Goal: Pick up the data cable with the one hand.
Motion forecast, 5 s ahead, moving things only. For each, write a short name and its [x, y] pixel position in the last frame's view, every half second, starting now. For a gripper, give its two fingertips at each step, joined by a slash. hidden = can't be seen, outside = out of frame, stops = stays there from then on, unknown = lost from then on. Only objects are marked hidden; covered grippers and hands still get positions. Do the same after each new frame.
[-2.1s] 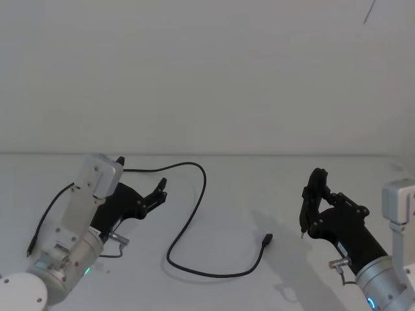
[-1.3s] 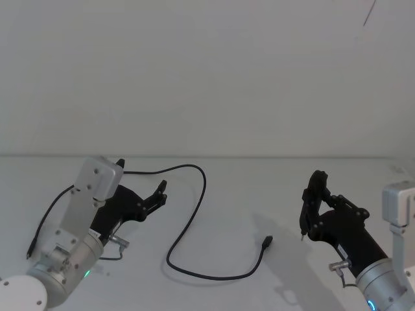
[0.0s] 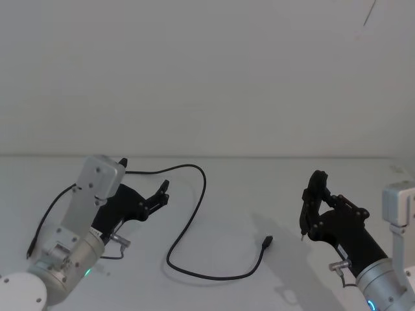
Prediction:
black data cable: [160, 214] [160, 214] [160, 214] [160, 214] [160, 214] [160, 214] [160, 214] [158, 213] [154, 210] [149, 209] [149, 212]
robot's left gripper: [126, 161]/[165, 184] [141, 169]/[178, 197] [152, 192]/[183, 228] [175, 198]/[202, 240] [191, 216]/[214, 259] [201, 230]/[222, 274] [206, 239]/[226, 282] [208, 245]/[226, 282] [212, 255]/[221, 274] [214, 263]/[215, 267] [218, 263]/[220, 267]

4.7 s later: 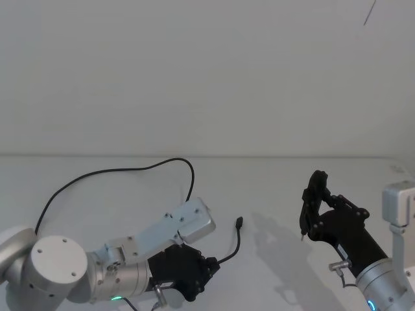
black data cable: [147, 209] [150, 213] [147, 214] [142, 216] stops
black test pen: [312, 201] [311, 192] [309, 176] [307, 167] [292, 161] [280, 164] [268, 167] stops
robot's left gripper: [214, 263]/[216, 267] [221, 262]/[223, 266] [209, 260]/[210, 265] [198, 263]/[199, 268] [195, 264]/[195, 268] stops
robot's right gripper: [308, 190]/[321, 187] [308, 179]/[320, 177] [308, 161]/[320, 159] [305, 152]/[317, 150] [289, 147]/[300, 143] [270, 154]/[281, 148] [262, 156]/[273, 150] [260, 156]/[272, 150] [261, 157]/[272, 151] [266, 158]/[278, 153] [265, 160]/[276, 155]

